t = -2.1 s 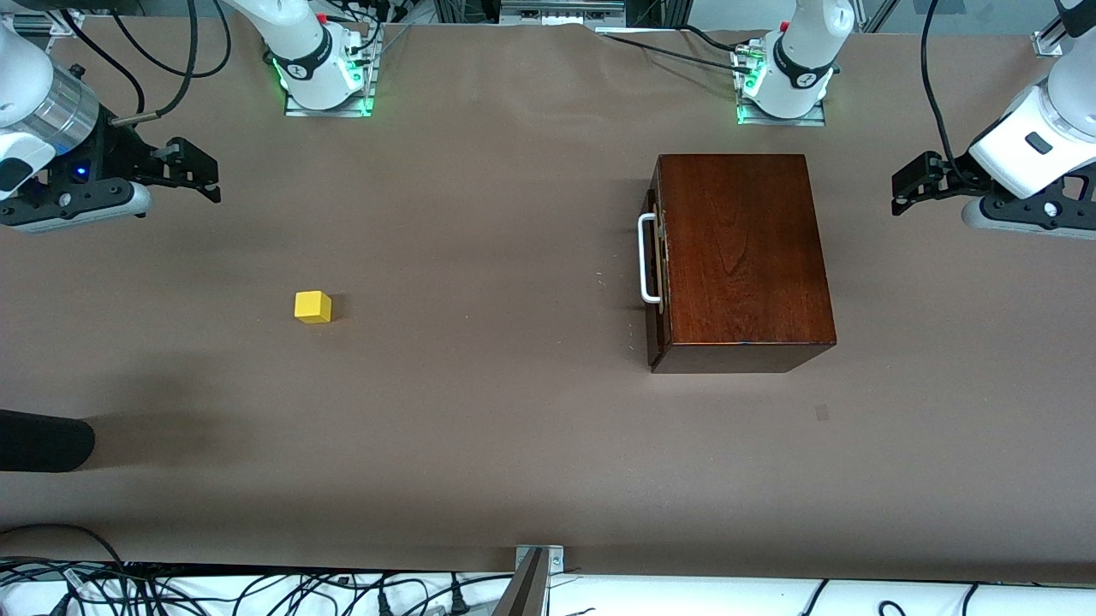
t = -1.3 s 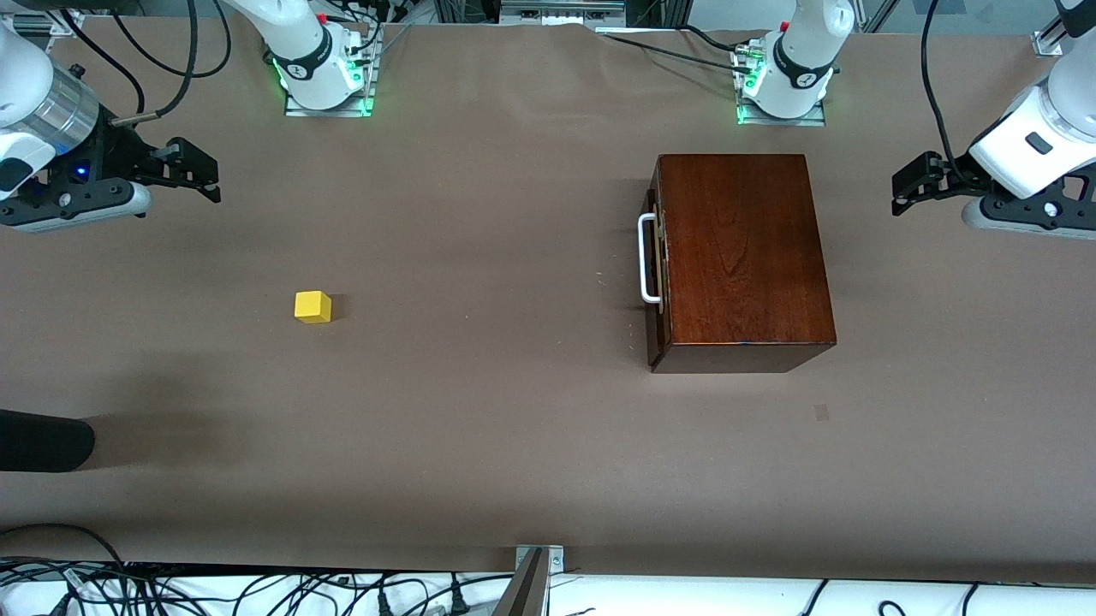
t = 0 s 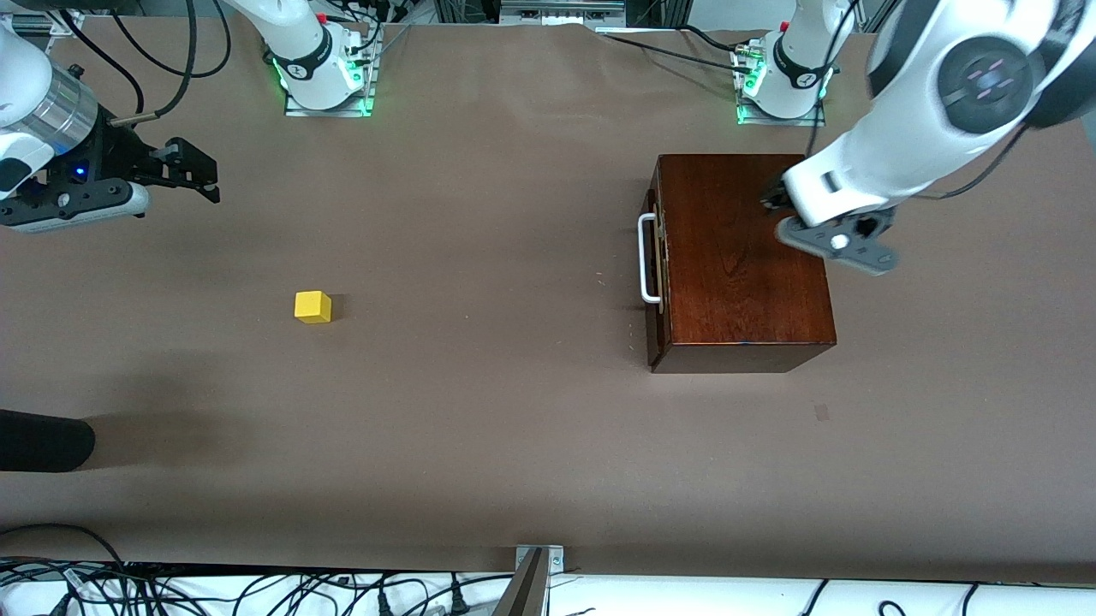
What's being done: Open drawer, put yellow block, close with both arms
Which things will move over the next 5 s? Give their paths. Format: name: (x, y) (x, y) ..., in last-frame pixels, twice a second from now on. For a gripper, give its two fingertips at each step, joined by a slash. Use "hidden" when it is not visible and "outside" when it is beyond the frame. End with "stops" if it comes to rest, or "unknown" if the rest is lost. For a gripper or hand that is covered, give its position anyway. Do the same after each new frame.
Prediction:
wooden drawer with white handle: (719, 260) (719, 260) (719, 260) (719, 260) (719, 260) (717, 260) (704, 260) (691, 260) (675, 260) stops
robot's left gripper: (769, 210)/(829, 232) (677, 231)/(735, 246) (599, 235)/(652, 239) (611, 235)/(661, 238) (607, 228)/(656, 232) (601, 237)/(647, 239) (590, 241)/(635, 242) (561, 243)/(607, 245) (560, 244)/(606, 245) (521, 242)/(569, 246) (539, 236)/(589, 237)
robot's right gripper: (145, 211)/(214, 198) (144, 211)/(212, 198) (141, 211)/(210, 199) (141, 212)/(210, 199) (137, 212)/(206, 200) (132, 226)/(201, 216) (141, 243)/(207, 233) (169, 261)/(230, 250) (224, 300)/(279, 288) (254, 313)/(304, 303) (273, 307)/(320, 301)

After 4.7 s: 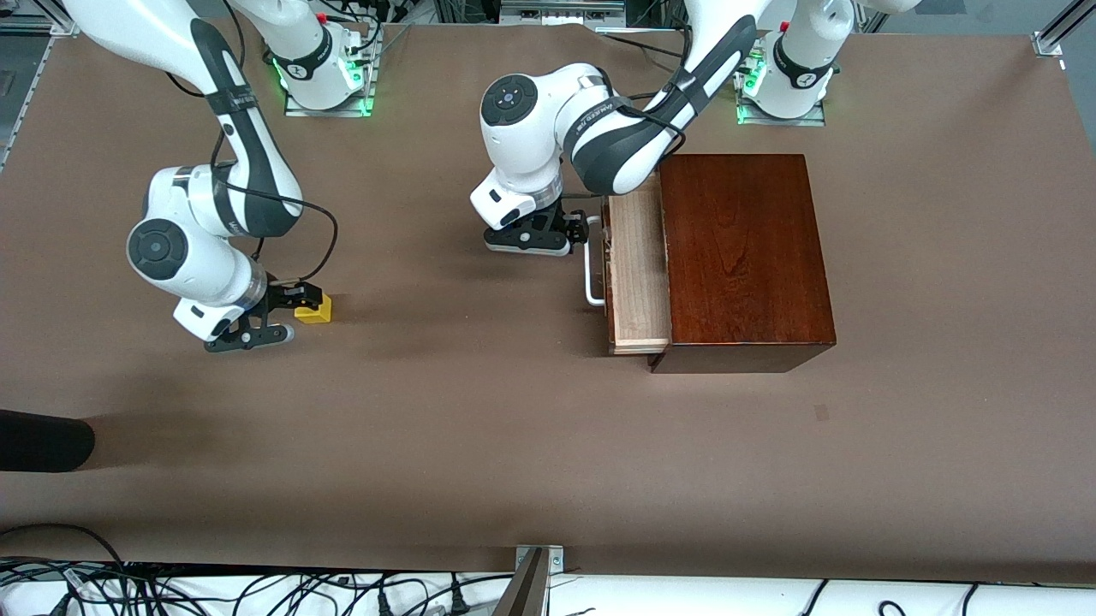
yellow block: (313, 306) (313, 306) (313, 307) (312, 312) (318, 318) (407, 282) (520, 232) (634, 183) (635, 200) (633, 214) (630, 223)
robot's left gripper: (523, 241)/(572, 245) (585, 227)/(642, 223) (745, 230)/(814, 227) (882, 253)/(955, 261) (928, 233)/(1000, 235) (920, 231)/(991, 234) (921, 229)/(992, 232) stops
robot's right gripper: (265, 313)/(312, 305) (281, 302)/(326, 297) (290, 302)/(332, 298) (300, 304)/(325, 302) (289, 318)/(318, 312) (396, 289)/(424, 272) (542, 216)/(561, 191) (620, 195)/(630, 171) (628, 216)/(632, 192) (626, 230)/(626, 206) (621, 238)/(619, 215)

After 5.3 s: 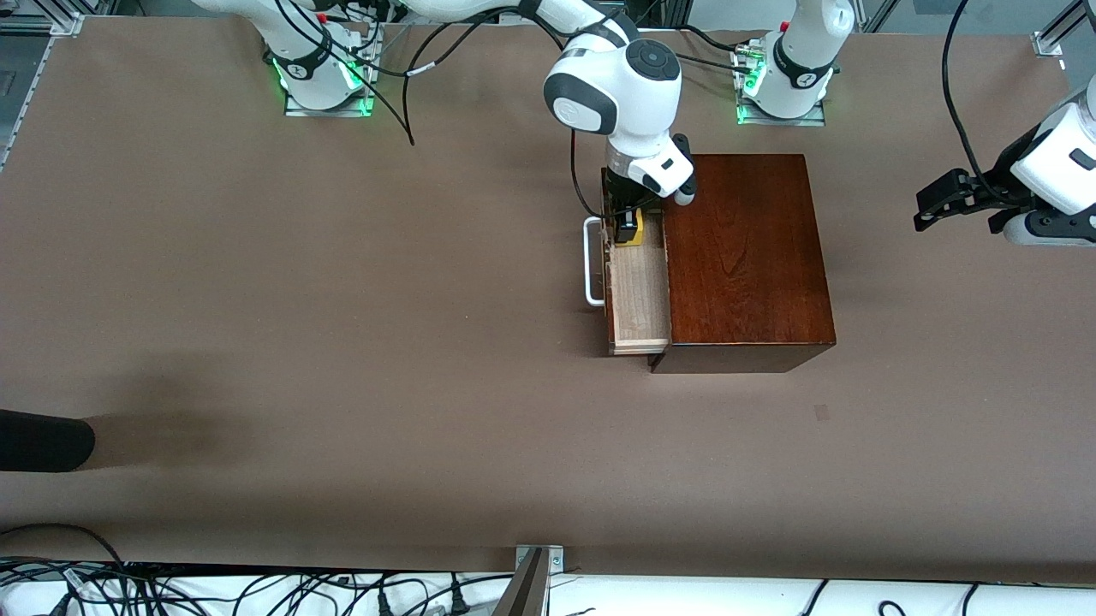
robot's left gripper: (920, 222)/(991, 224) (920, 221)/(991, 224) (920, 221)/(991, 224) (915, 217)/(984, 221) (867, 196)/(931, 206) (726, 159)/(781, 187) (613, 169)/(658, 209) (591, 193)/(611, 246) (575, 227)/(572, 276) (584, 238)/(578, 284) (593, 239)/(585, 285)
robot's right gripper: (620, 240)/(618, 218) (621, 245)/(618, 216) (624, 250)/(624, 210) (567, 266)/(586, 218) (415, 300)/(466, 250) (276, 276)/(344, 229) (160, 268)/(233, 231) (142, 275)/(209, 244) (144, 256)/(210, 235) (112, 244)/(180, 227) (115, 237)/(183, 227)

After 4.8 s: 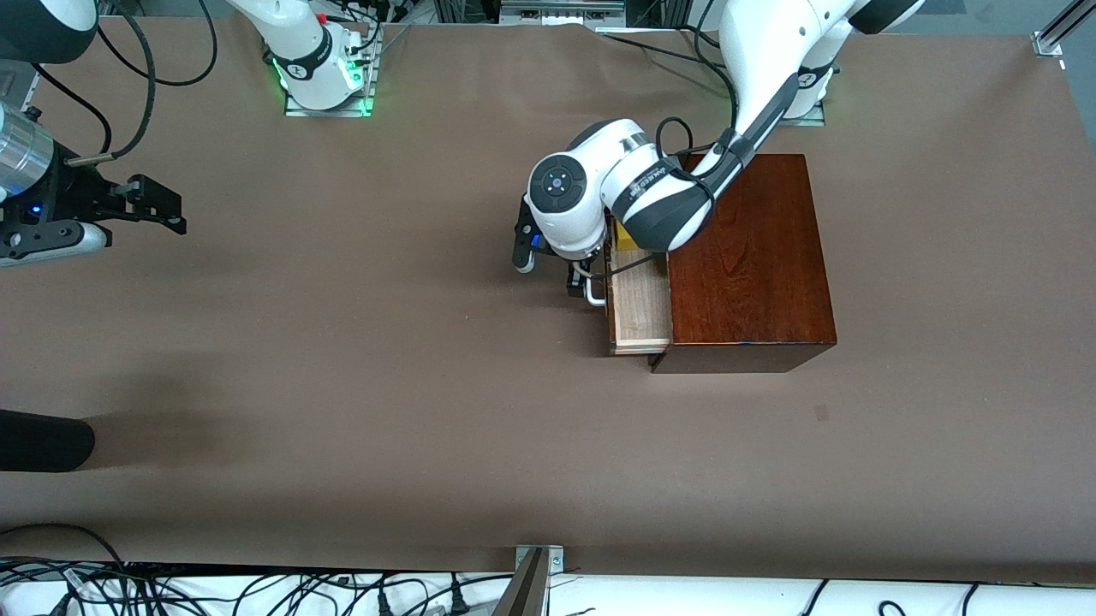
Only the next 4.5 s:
wooden drawer with white handle: (666, 260) (671, 260) (695, 260) (711, 260) stops
robot's left gripper: (591, 239)/(584, 286) (594, 238)/(589, 285) (607, 239)/(612, 285) (628, 243)/(636, 290) (645, 242)/(654, 290) (632, 236)/(642, 286) (724, 238)/(754, 292) (848, 235)/(918, 271) (888, 248)/(959, 249) (892, 237)/(959, 236)

